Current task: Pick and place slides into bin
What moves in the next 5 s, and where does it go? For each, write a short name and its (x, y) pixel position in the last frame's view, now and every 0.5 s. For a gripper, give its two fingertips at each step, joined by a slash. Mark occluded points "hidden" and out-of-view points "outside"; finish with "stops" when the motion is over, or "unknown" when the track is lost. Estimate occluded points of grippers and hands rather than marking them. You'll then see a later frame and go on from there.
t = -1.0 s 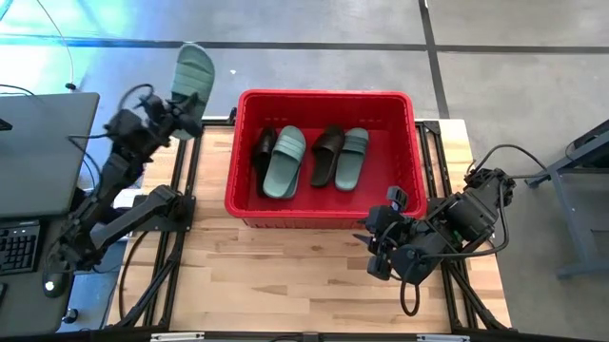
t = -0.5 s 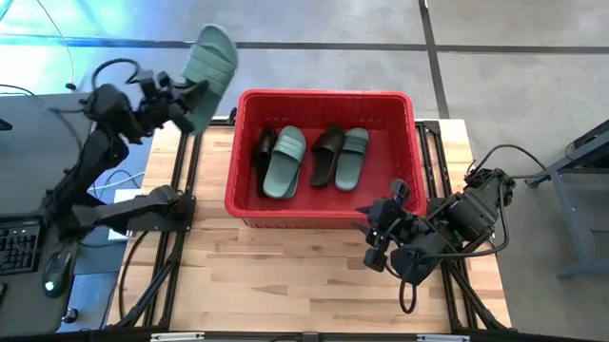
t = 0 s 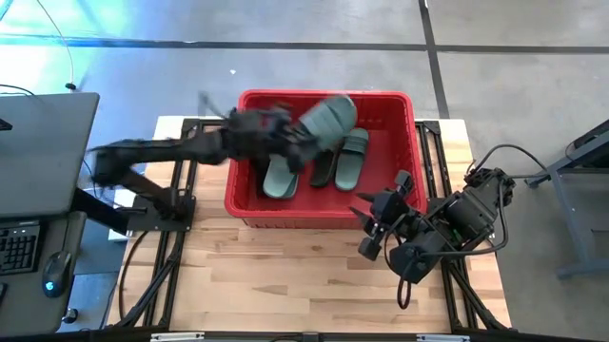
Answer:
green slide sandal: (318, 130) (330, 158) (341, 185) (344, 193) (344, 195) stops
robot's left gripper: (318, 135)/(318, 135) (362, 181)/(362, 181) (344, 192)/(345, 193) (344, 183)/(347, 190) (315, 158)/(313, 171) (220, 143)/(219, 157) (218, 180)/(215, 194) (218, 185)/(214, 198) (213, 183)/(210, 196) (211, 181)/(208, 195) (215, 189)/(212, 202)
robot's right gripper: (350, 207)/(356, 196) (350, 216)/(355, 206) (350, 219)/(355, 209) (353, 227)/(356, 215) (384, 207)/(386, 194) (413, 194)/(415, 182) (420, 234)/(415, 223) (428, 254)/(420, 245) (421, 230)/(415, 220) (412, 229)/(407, 220) (401, 222)/(396, 214)

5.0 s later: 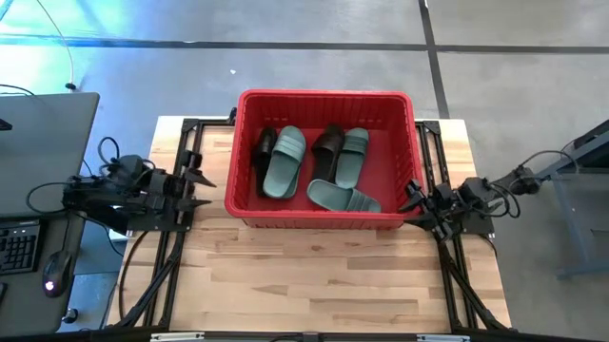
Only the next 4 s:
robot's left gripper: (215, 189)/(212, 202) (231, 199)/(228, 212) (234, 198)/(231, 211) (239, 196)/(237, 208) stops

